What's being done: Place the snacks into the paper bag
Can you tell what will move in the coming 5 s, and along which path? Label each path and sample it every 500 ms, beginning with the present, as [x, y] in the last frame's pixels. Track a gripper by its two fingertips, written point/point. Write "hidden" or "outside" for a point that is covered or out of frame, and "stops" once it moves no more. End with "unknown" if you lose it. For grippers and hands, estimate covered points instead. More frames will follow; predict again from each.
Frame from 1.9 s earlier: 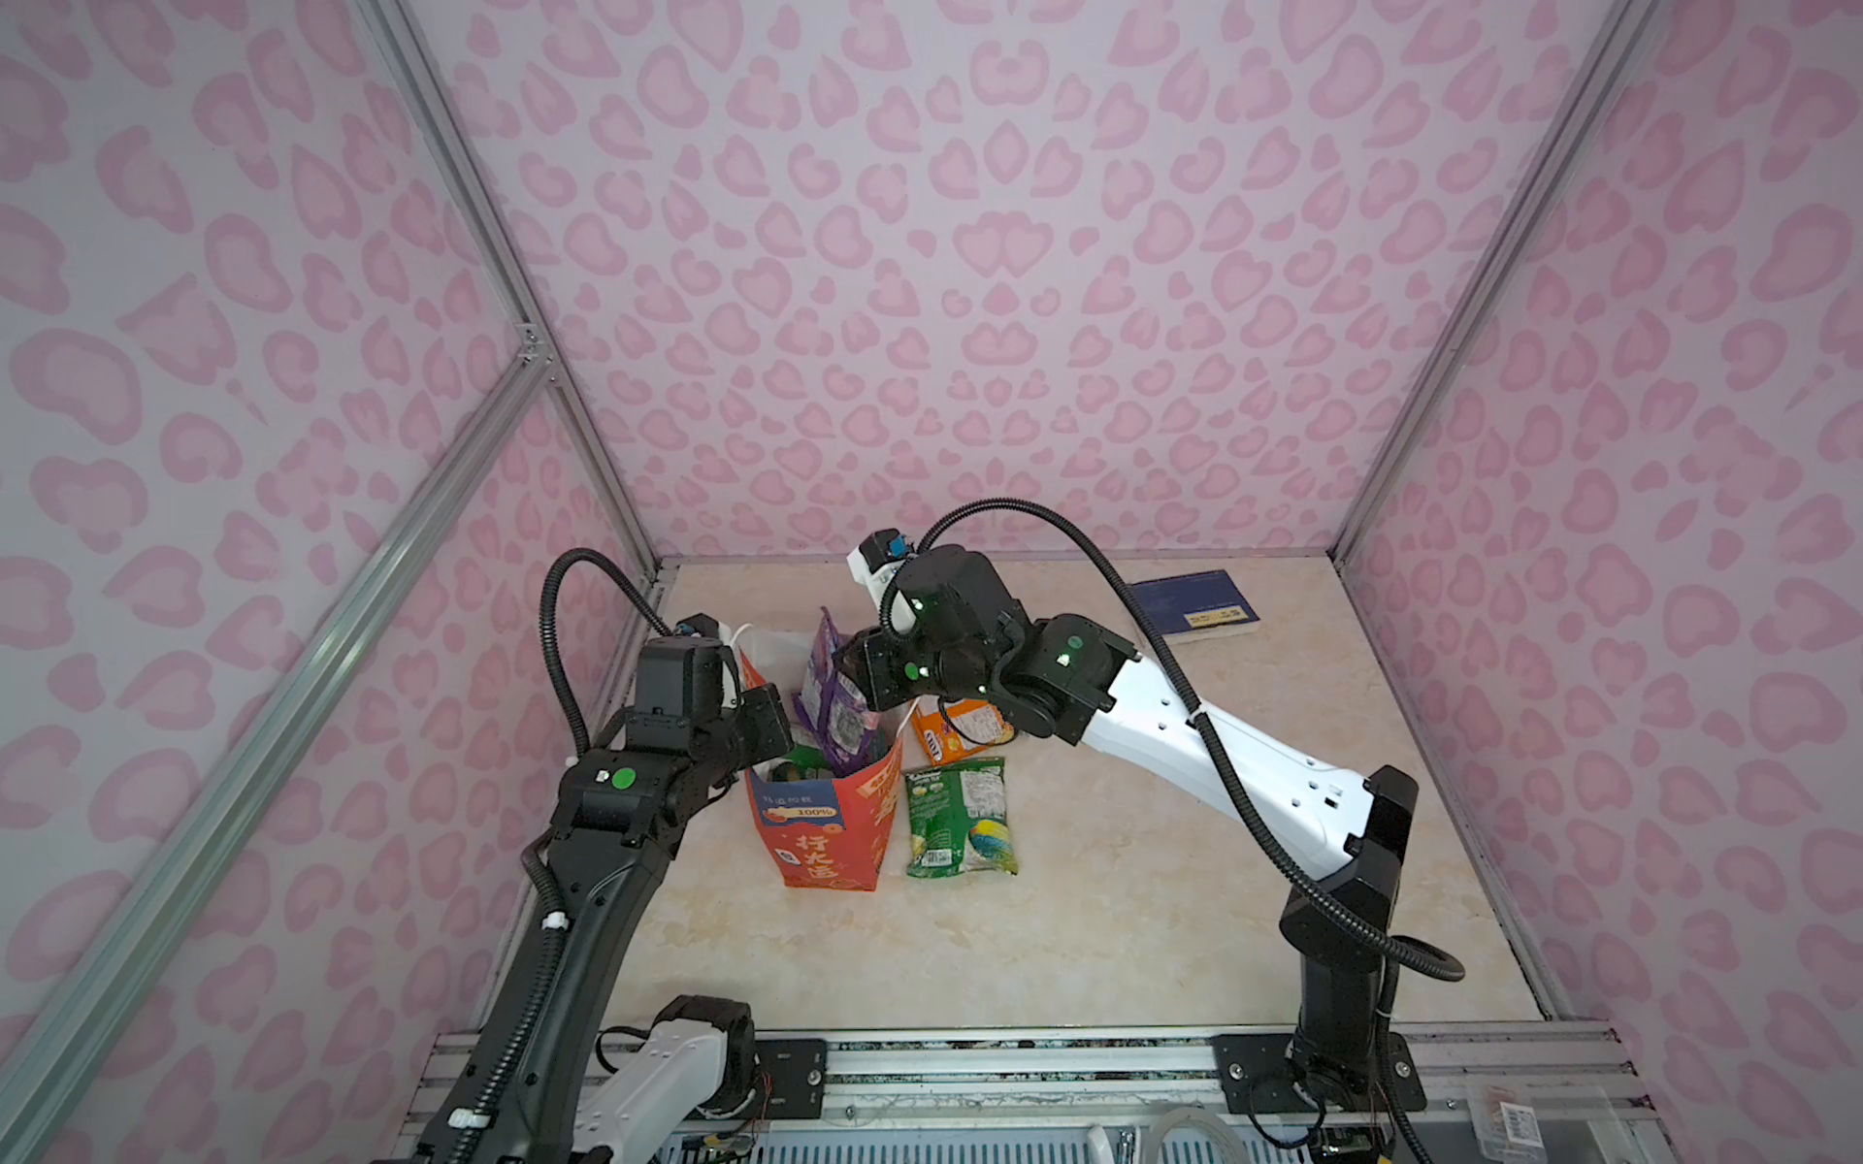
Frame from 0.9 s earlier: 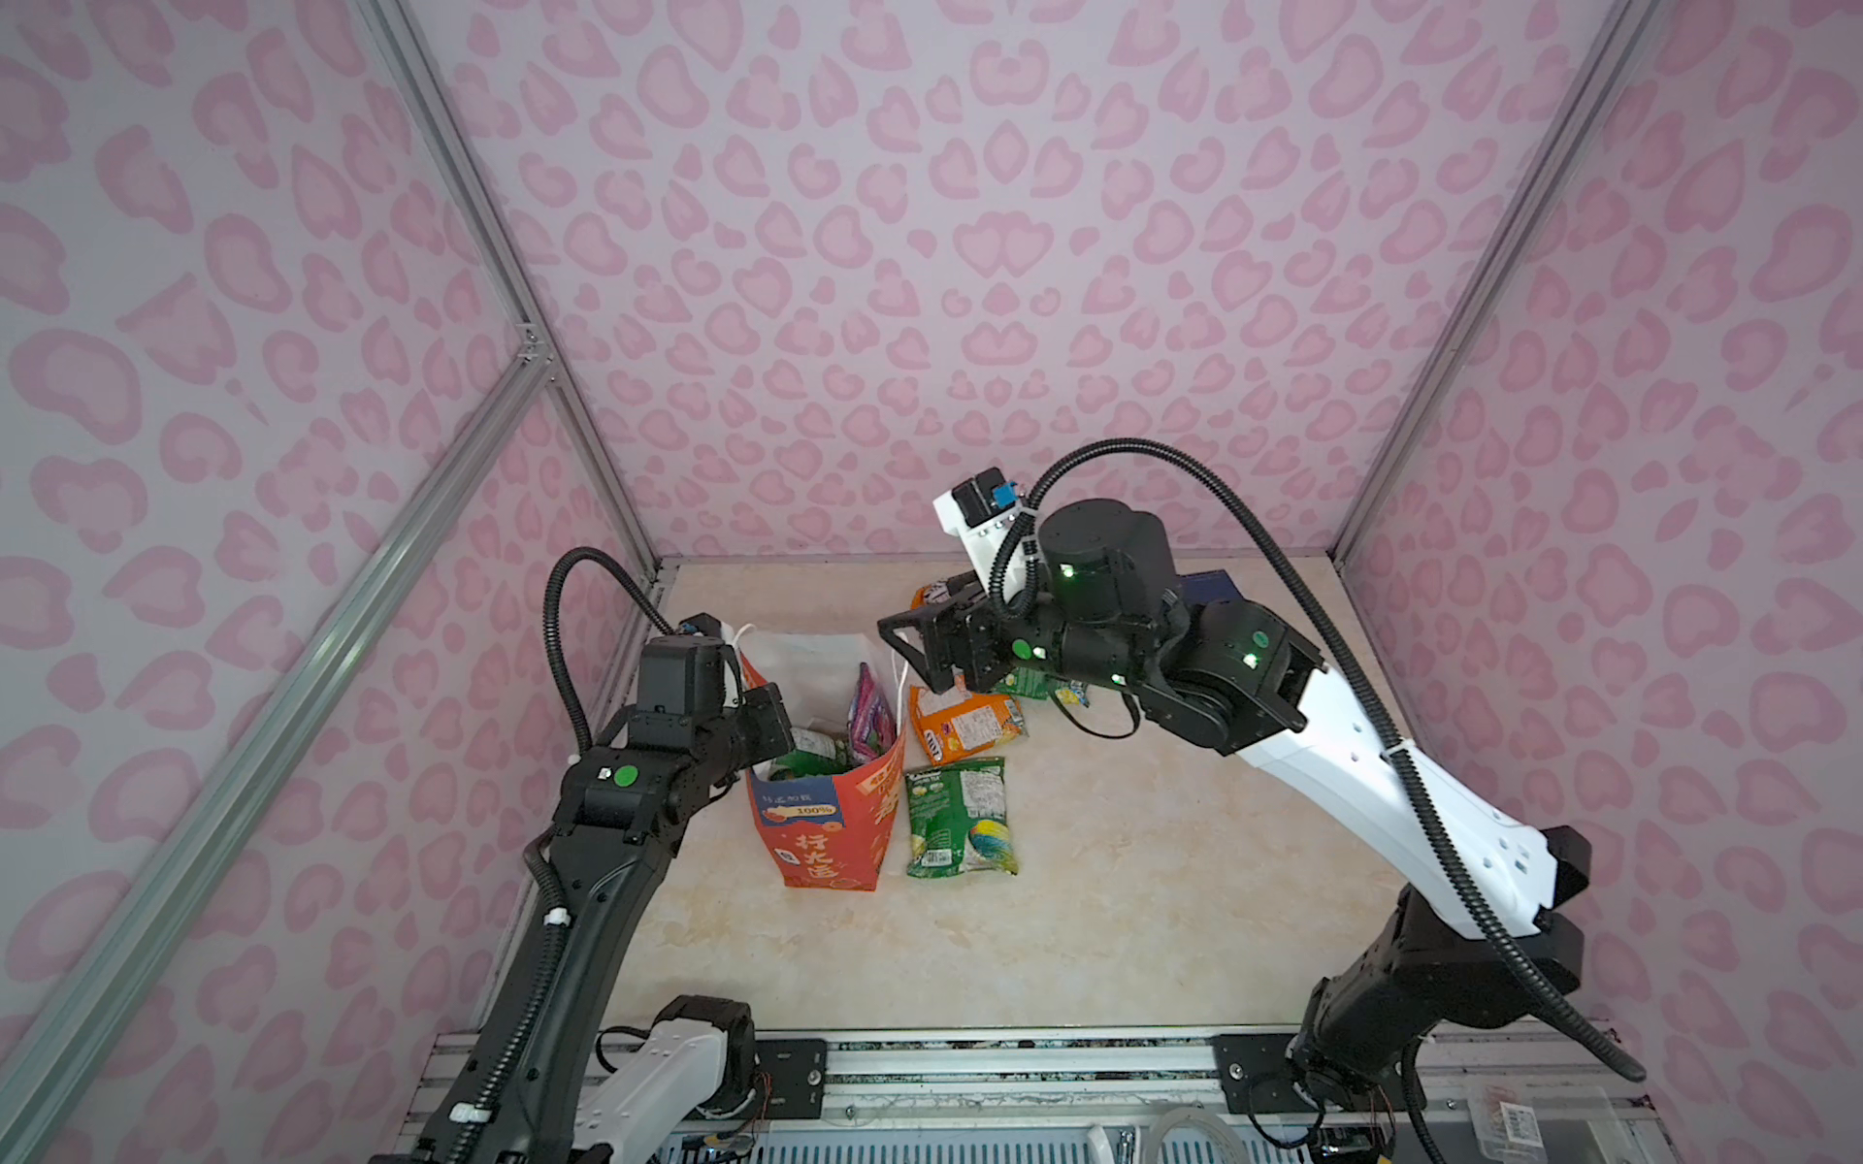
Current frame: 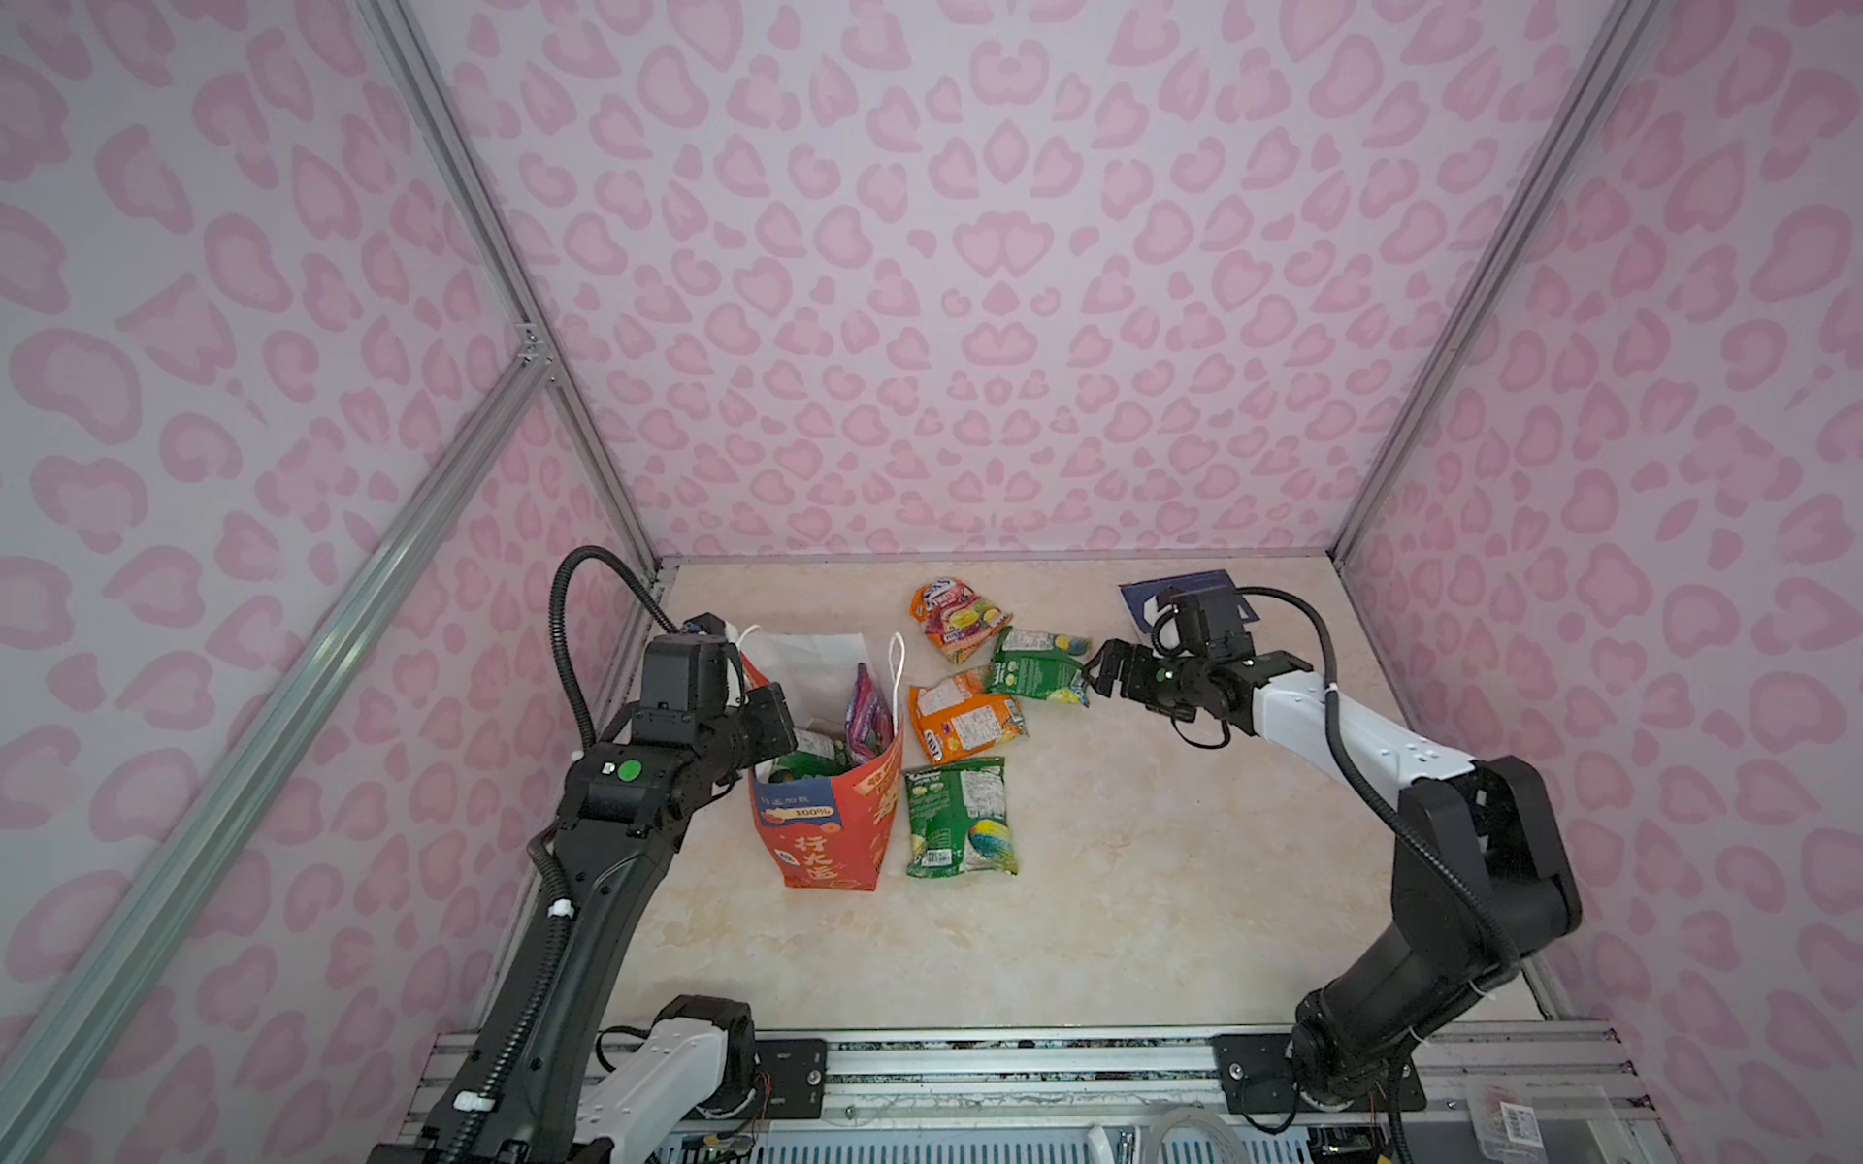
green and yellow snack packet: [1039, 669] [1039, 669] [1036, 666] [1036, 666] [1048, 675] [1077, 681] [1101, 653] [1103, 605] [953, 532] [886, 567] [840, 622]
robot's right gripper: [1083, 672]/[1139, 691] [1058, 684]/[1105, 703] [1049, 685]/[1085, 700] [1055, 699]/[1066, 704] [1073, 694]/[1076, 695] [1101, 684]/[1103, 685] [1139, 673]/[1142, 674] [1132, 615]/[1135, 615] [981, 534]/[984, 532] [878, 580]/[881, 579] [842, 632]/[845, 630]

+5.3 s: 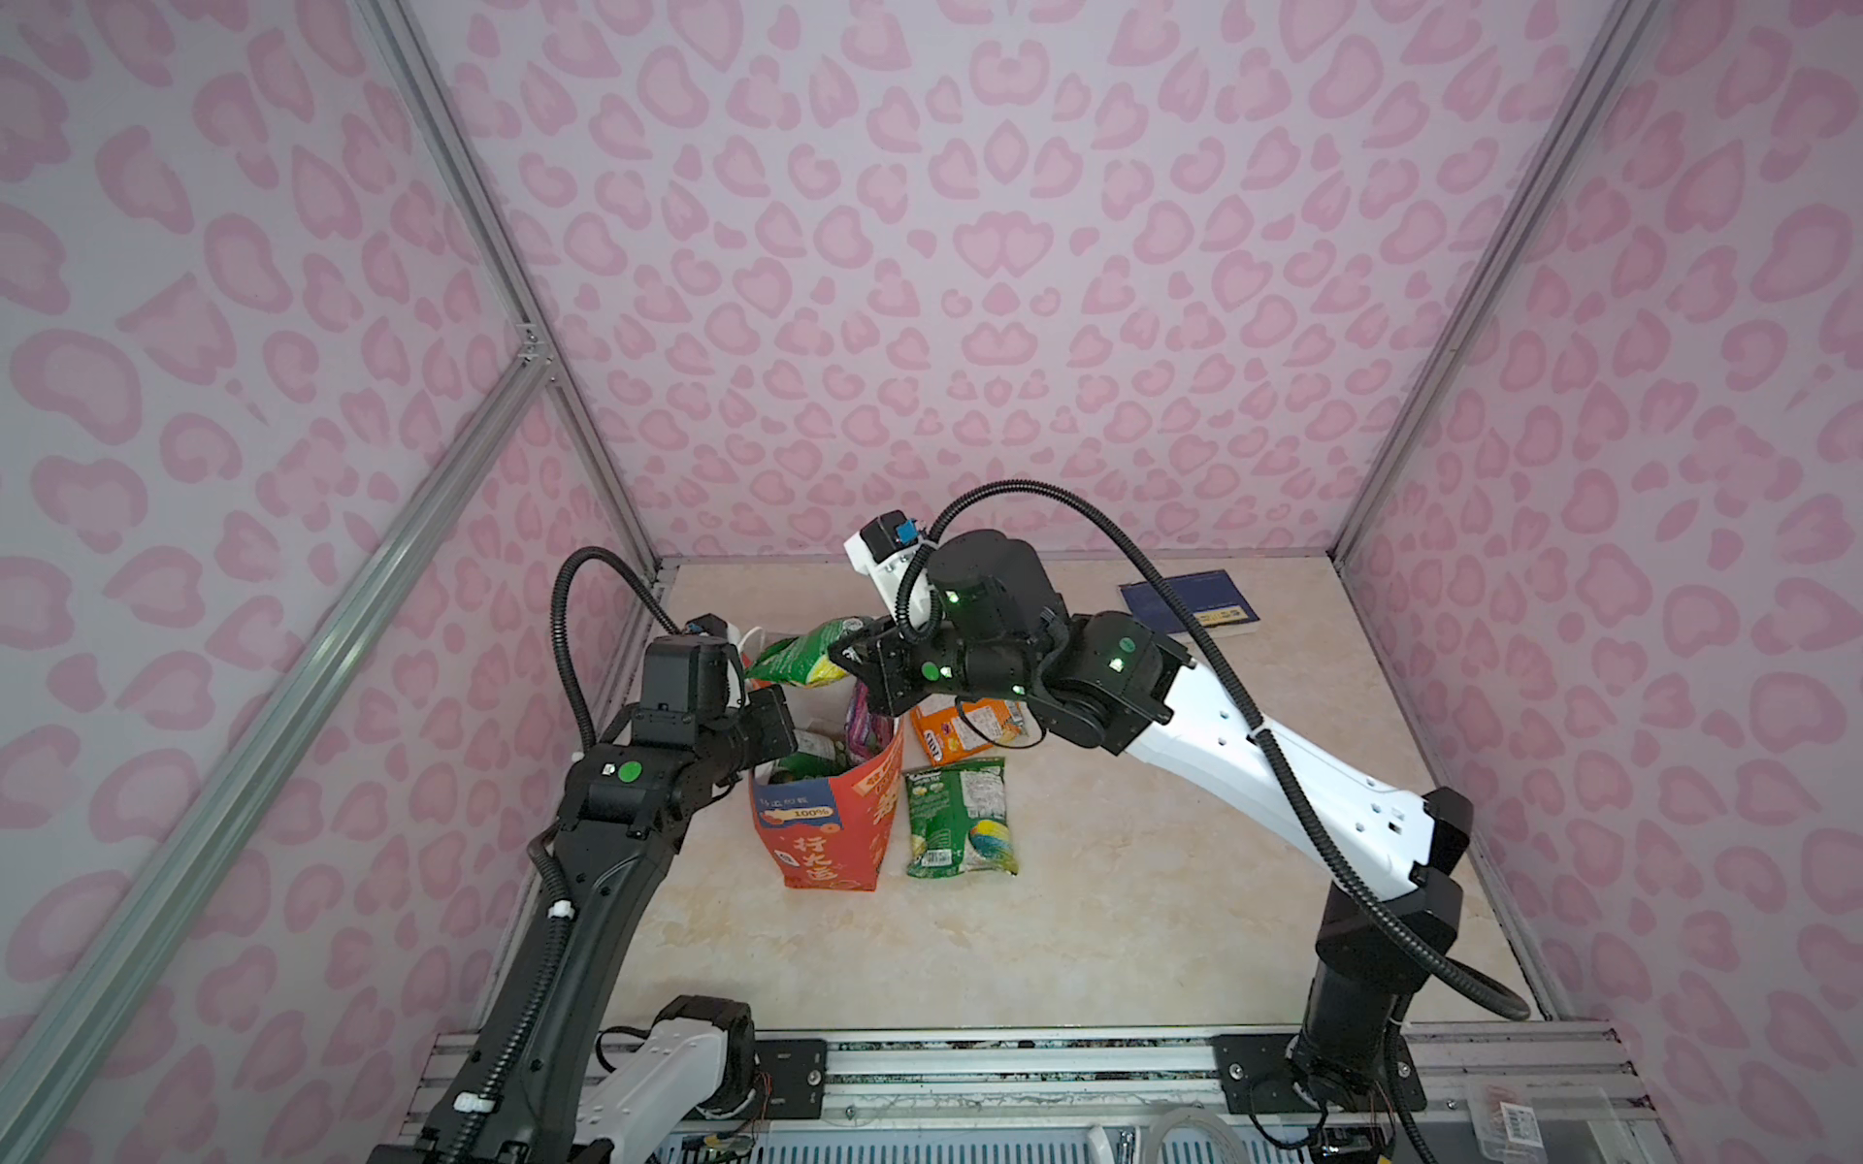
red paper bag: [824, 762] [824, 763] [827, 765] [827, 765] [827, 765] [824, 762] [853, 760] [856, 760] [850, 733] [1007, 663] [1153, 688]
purple snack packet: [867, 719] [867, 725] [867, 737] [867, 739] [867, 739] [870, 736] [920, 719] [926, 722] [908, 695] [1028, 634] [1188, 656]
green and yellow snack packet: [812, 655] [816, 670] [833, 687] [835, 690] [847, 681] [841, 687] [859, 719] [865, 725] [859, 693] [958, 649] [1120, 647]
robot's left gripper: [778, 715]/[781, 714] [778, 715]/[781, 714] [778, 715]/[781, 714] [777, 715]/[780, 714] [776, 715]/[778, 714] [759, 715]/[779, 707] [711, 716]/[756, 697] [673, 704]/[746, 674] [744, 629]/[747, 628] [919, 583]/[922, 582] [1147, 558]/[1149, 557]
robot's right gripper: [834, 649]/[837, 648] [830, 662]/[833, 661] [825, 664]/[850, 656] [816, 637]/[872, 612] [895, 645]/[956, 622] [899, 625]/[902, 624] [908, 618]/[912, 617] [917, 626]/[921, 625] [911, 597]/[915, 596] [1064, 502]/[1067, 501] [1267, 517]/[1271, 518]

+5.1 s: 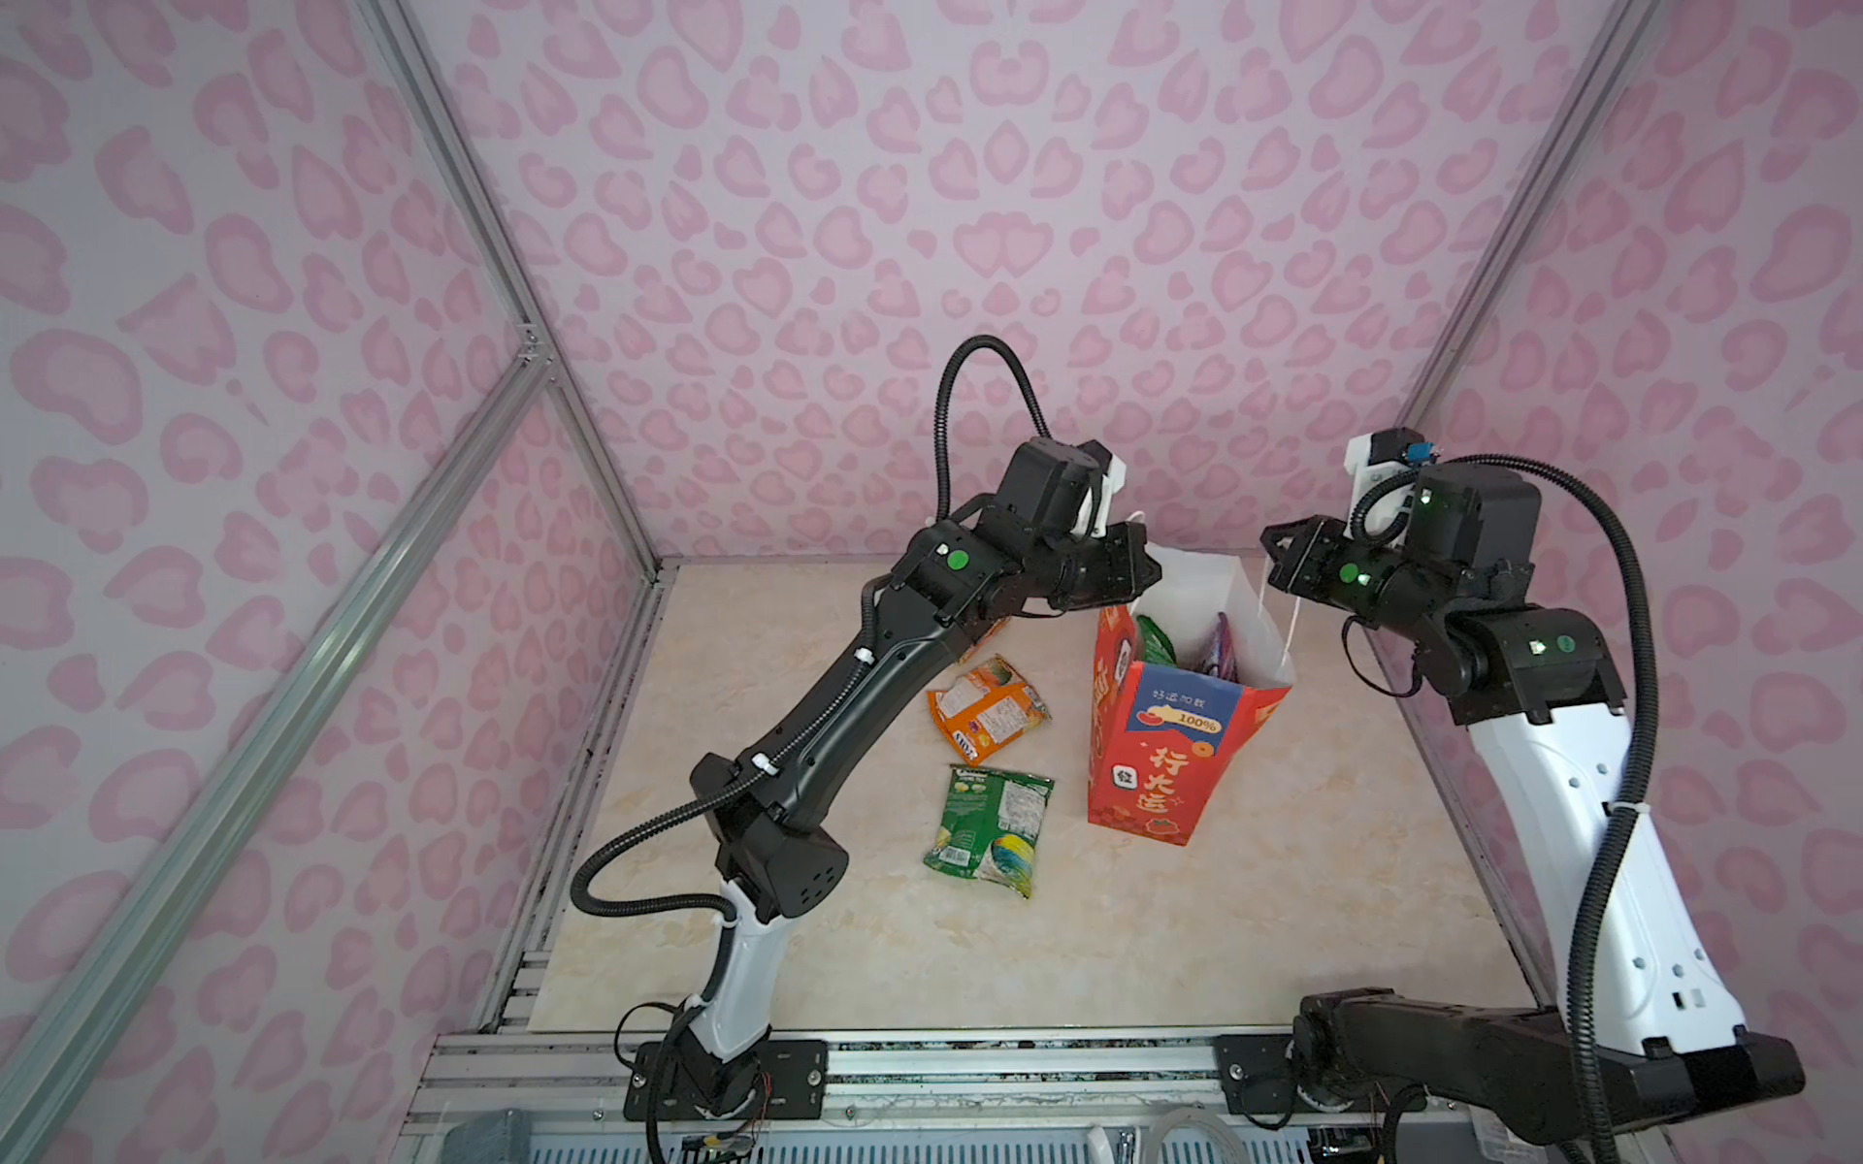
purple snack packet: [1220, 661] [1183, 678] [1172, 681] [1177, 681] stops
green and yellow snack packet: [1153, 646] [1143, 682] stops
robot's left gripper: [1160, 572]/[1162, 571] [1158, 616]/[1161, 615] [1115, 627]/[1117, 627] [1126, 628]/[1128, 628] [1122, 628]/[1124, 627] [1103, 635]/[1106, 634] [1091, 627]/[1094, 627] [1069, 619]/[1081, 617] [1020, 652]/[1094, 656] [865, 711]/[939, 698] [895, 641]/[960, 626]
robot's right gripper: [1264, 532]/[1267, 533] [1230, 567]/[1233, 569] [1211, 577]/[1214, 578] [1228, 573]/[1312, 594] [1242, 641]/[1327, 657] [1259, 628]/[1349, 648] [1245, 651]/[1271, 656] [1246, 651]/[1249, 652] stops

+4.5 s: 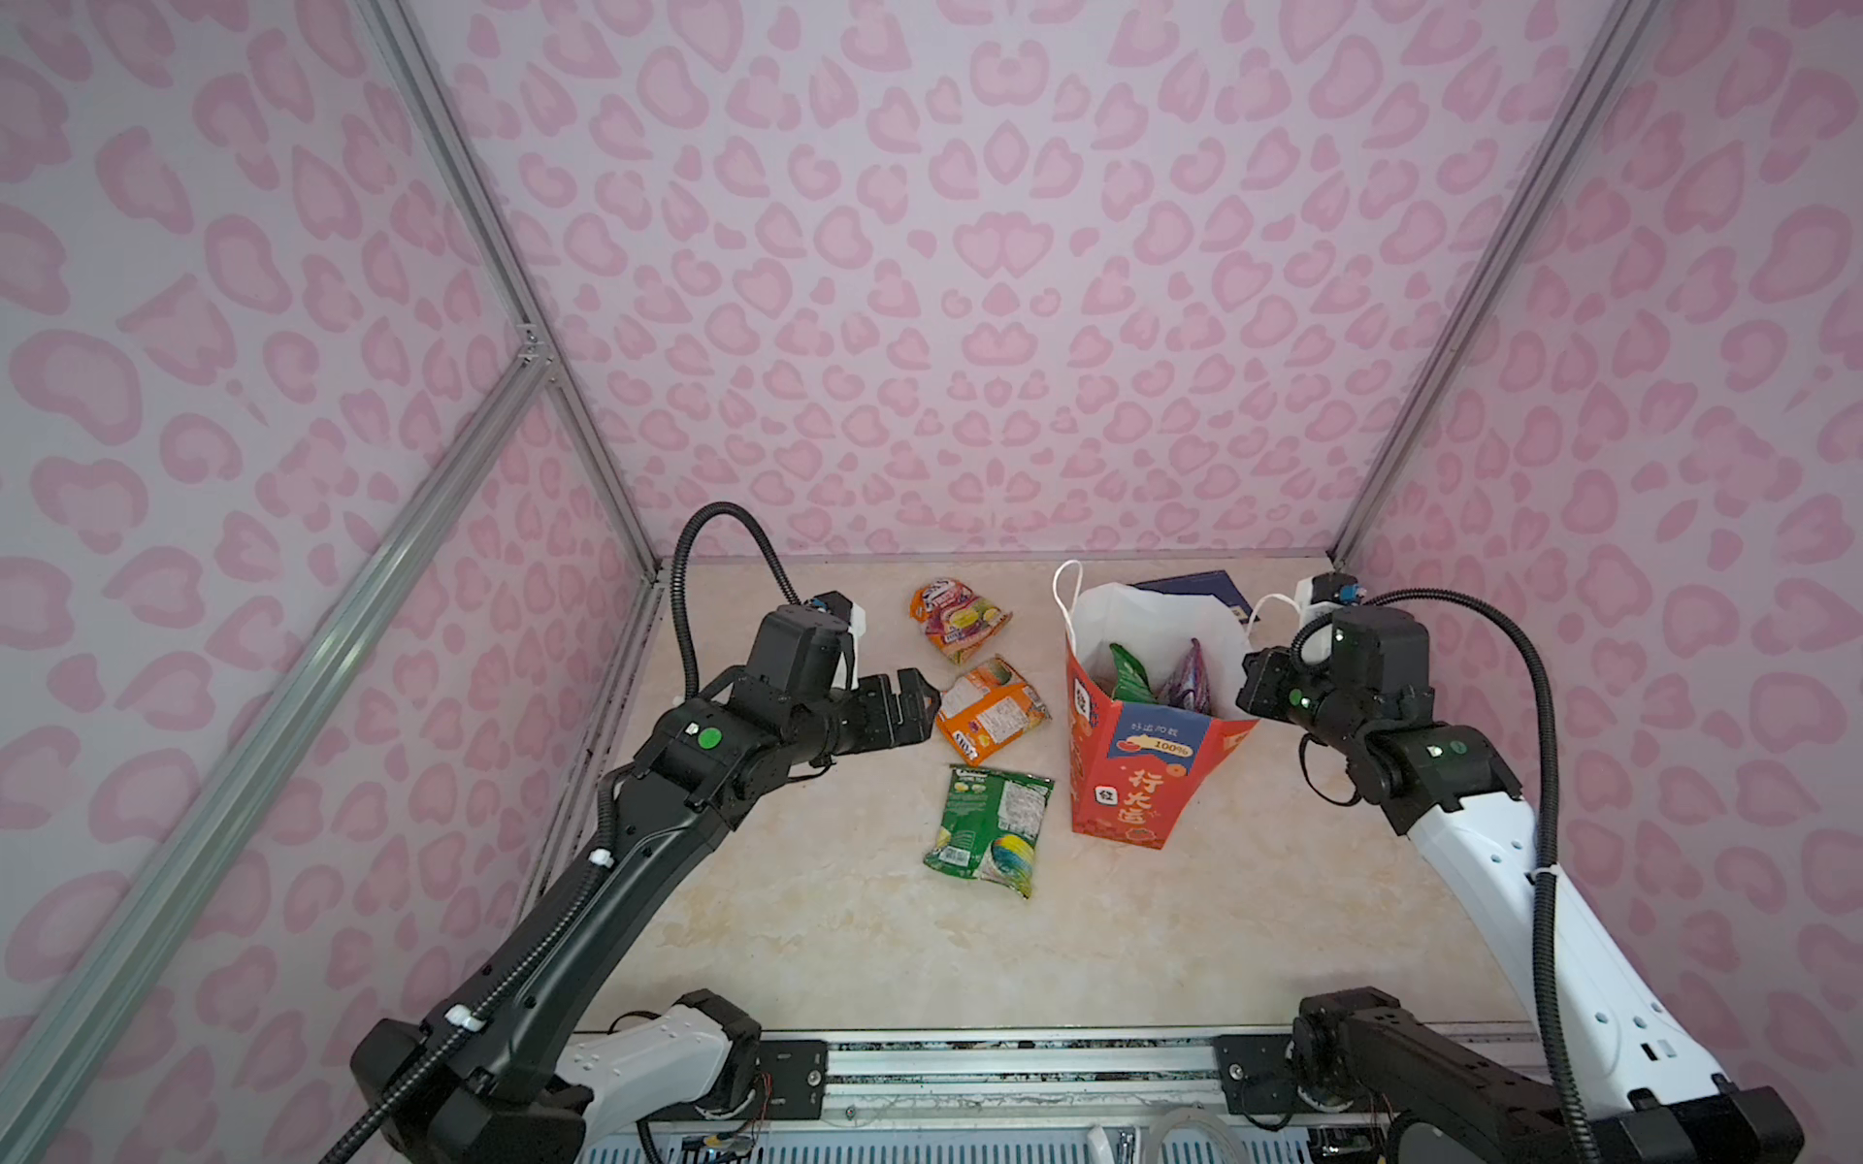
colourful Fox's candy packet: [958, 617] [958, 617] [958, 617] [960, 617] [958, 614] [941, 641] [922, 657] [906, 652] [1011, 623] [1139, 599] [1183, 608]
robot's left gripper: [865, 711]/[939, 698] [895, 640]/[960, 626] [917, 620]/[975, 606] [916, 639]/[971, 622] [928, 635]/[954, 625] [927, 647]/[934, 644] [904, 659]/[913, 654] [876, 668]/[886, 663] [968, 640]/[980, 639] [1128, 615]/[1142, 619] [1161, 620]/[1174, 627]

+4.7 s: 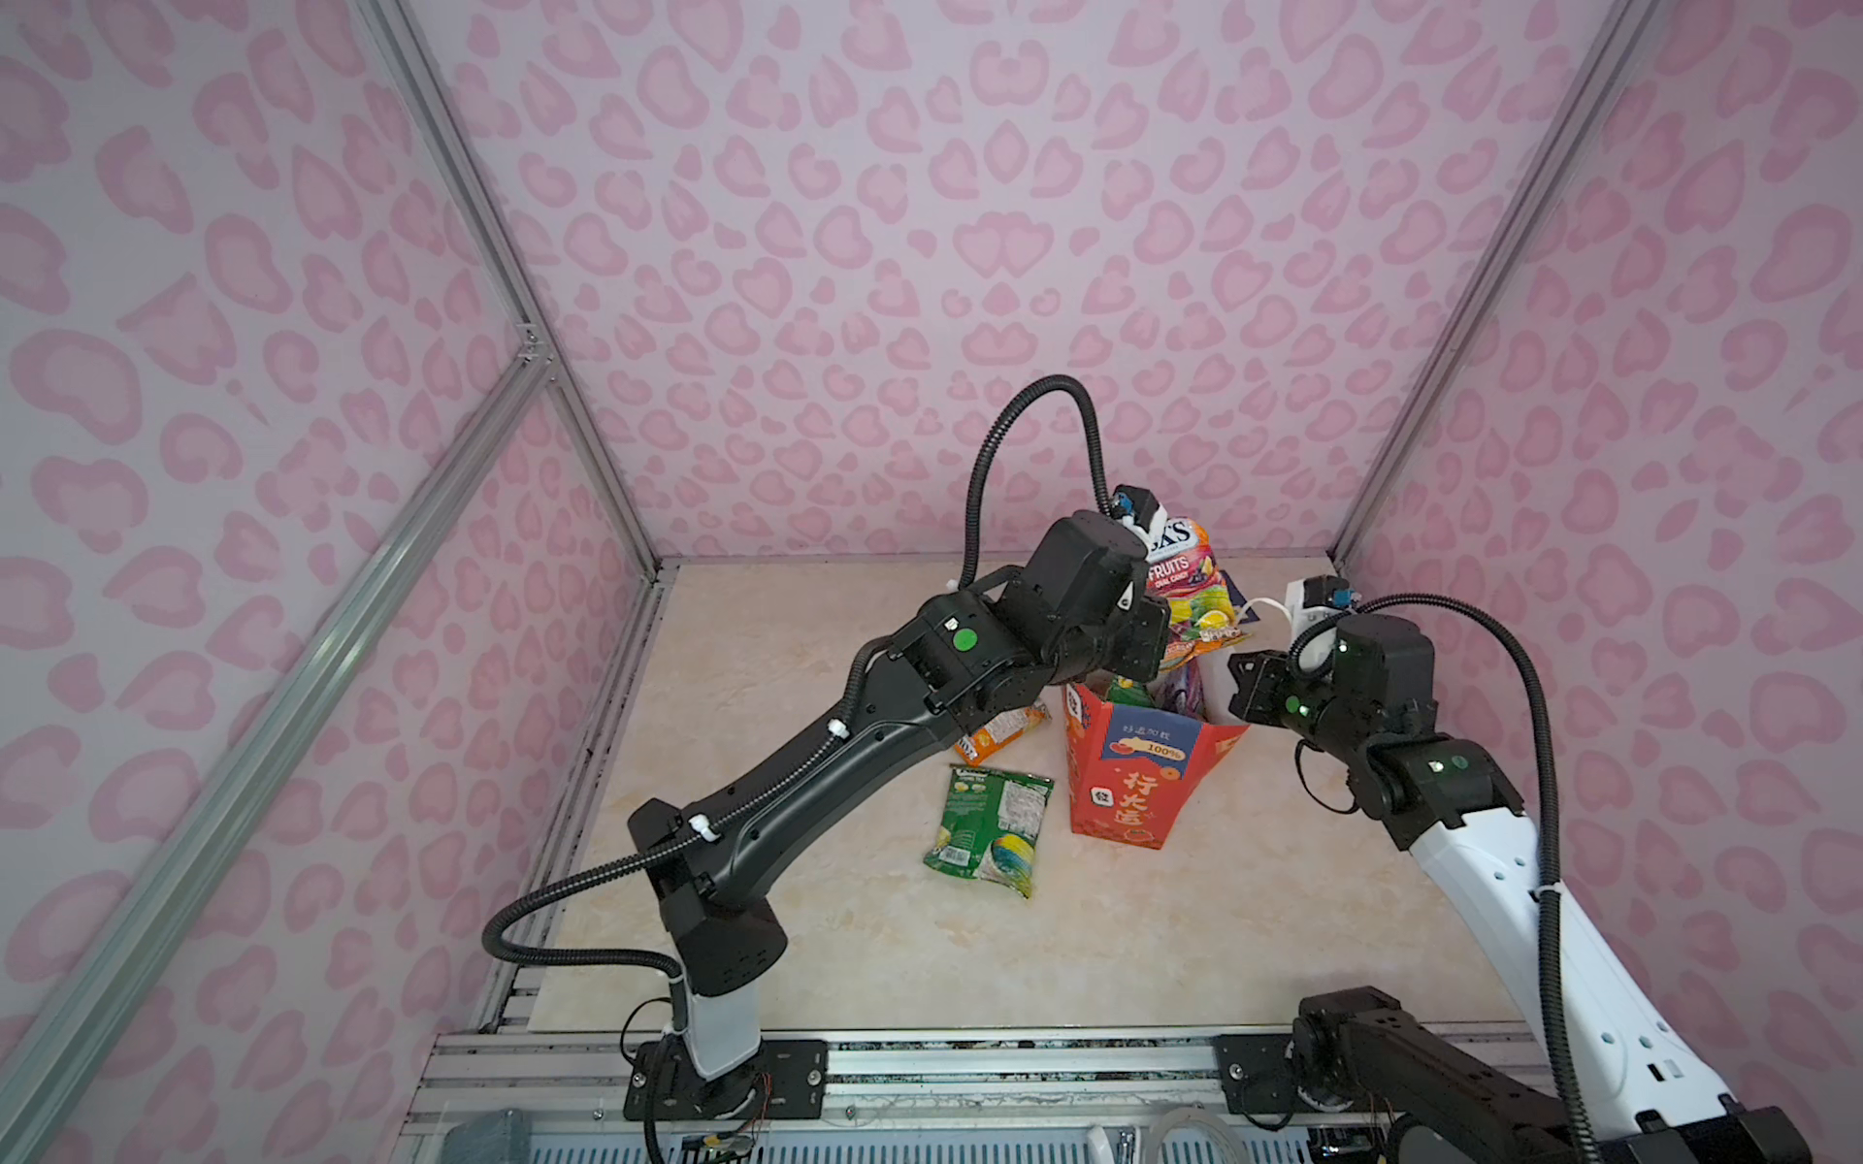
colourful Fox's candy packet: [1188, 591] [1180, 619] [1173, 647] [1167, 670] [1156, 680] [1139, 685] stops
robot's left gripper: [1151, 610]/[1165, 615] [1153, 627]/[1165, 634] [1147, 654]/[1156, 663] [1132, 690]/[1140, 700] [1130, 693]/[1138, 702] [1129, 609]/[1190, 654] [1036, 630]/[1116, 664] [894, 730]/[973, 742] [911, 801]/[985, 813] [949, 830]/[1020, 853] [955, 834]/[1025, 858]

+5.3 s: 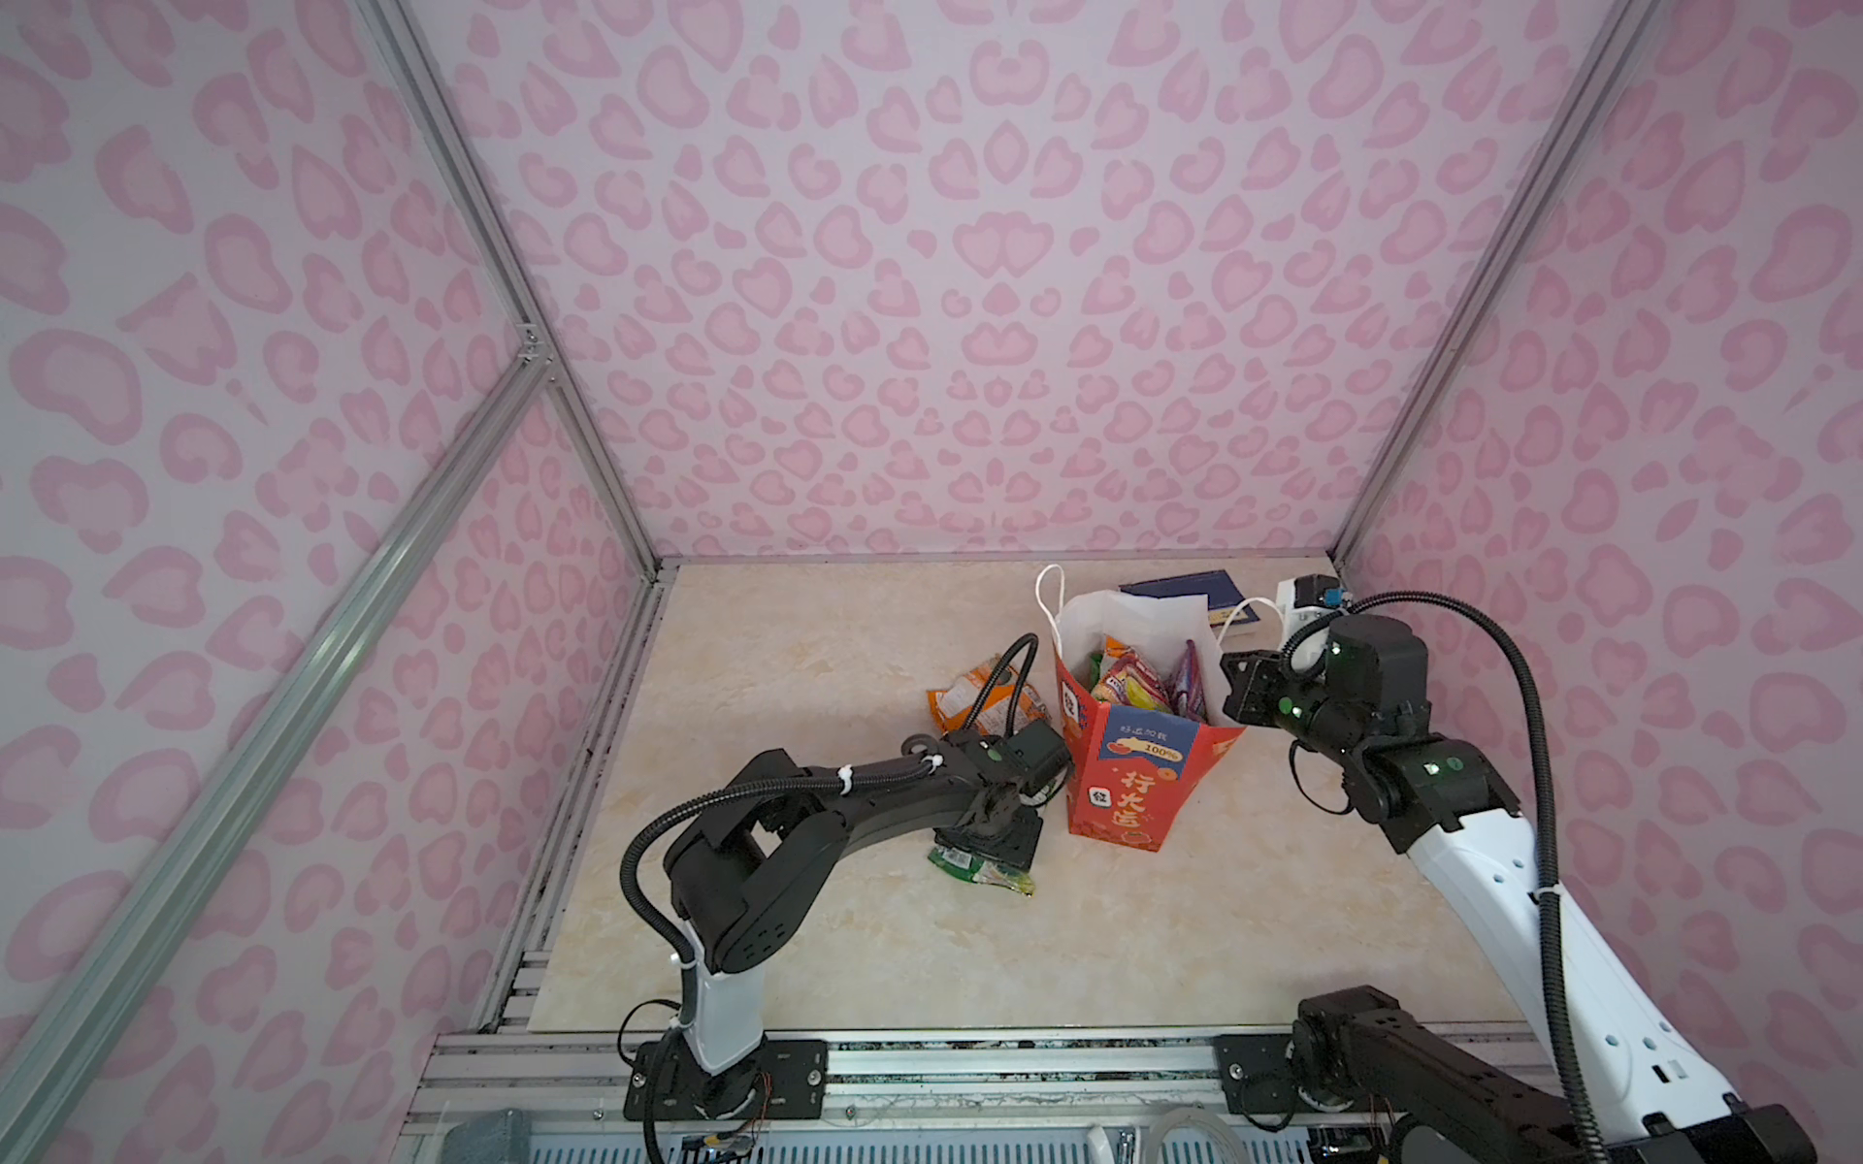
green snack packet with white label: [990, 829] [990, 824] [982, 810] [949, 783] [960, 696] [1046, 615] [1184, 624] [1193, 647] [1175, 672] hidden hidden
robot's left gripper: [965, 839]/[1016, 856] [981, 841]/[1002, 847] [976, 827]/[997, 832] [944, 796]/[966, 800] [922, 717]/[946, 719] [1025, 638]/[1050, 644] [1161, 639]/[1185, 649] [1151, 641]/[1174, 650] [1144, 658]/[1165, 667] [1138, 687]/[1159, 696] [1151, 702]/[1172, 712]

